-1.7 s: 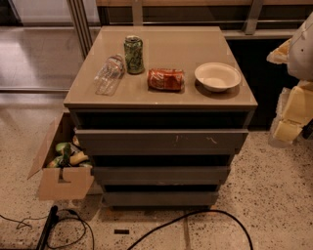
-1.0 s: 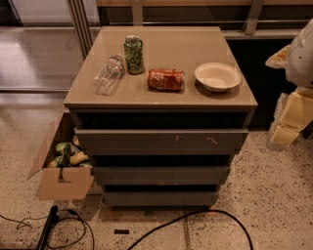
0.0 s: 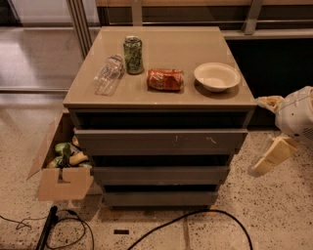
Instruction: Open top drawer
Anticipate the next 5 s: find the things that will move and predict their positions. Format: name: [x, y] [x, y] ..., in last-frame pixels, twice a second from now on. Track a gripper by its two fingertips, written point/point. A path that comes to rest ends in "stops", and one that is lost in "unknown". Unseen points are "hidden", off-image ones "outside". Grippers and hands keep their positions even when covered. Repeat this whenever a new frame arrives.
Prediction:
gray top drawer: [161, 122] [161, 122] [161, 122] [161, 122] [161, 122] [161, 122] [161, 122] [161, 123] [161, 126] [161, 130] [161, 132]
robot gripper with yellow fingers: [255, 101]/[252, 174] [246, 107]/[242, 176] [235, 114]/[230, 179] [224, 121]/[218, 180] [216, 121]/[209, 177] [208, 120]/[199, 174] [203, 122]/[194, 173] [201, 126]/[191, 170] [198, 131]/[192, 161] [196, 137]/[193, 151] [195, 140]/[192, 150]

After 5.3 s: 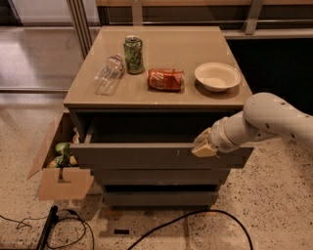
gray top drawer: [161, 133] [161, 132] [161, 132] [161, 134] [160, 140] [160, 146] [160, 147] [160, 146] [160, 145] [160, 148] [160, 151]
robot gripper with yellow fingers: [194, 142]/[192, 151] [193, 140]/[191, 151] [196, 133]/[190, 159] [200, 129]/[191, 169] [201, 142]/[195, 169] [202, 154]/[198, 170] [202, 158]/[199, 170] [203, 151]/[198, 177] [203, 143]/[197, 185] [205, 149]/[199, 187] [207, 156]/[201, 188]

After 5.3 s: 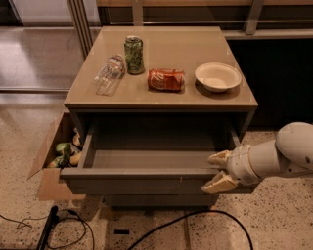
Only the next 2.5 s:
gray top drawer: [159, 152] [159, 152] [159, 156] [159, 161] stops
robot gripper with yellow fingers: [208, 160]/[203, 189] [210, 154]/[204, 192] [212, 164]/[208, 191] [214, 177]/[212, 189] [216, 178]/[212, 192] [216, 172]/[212, 204]

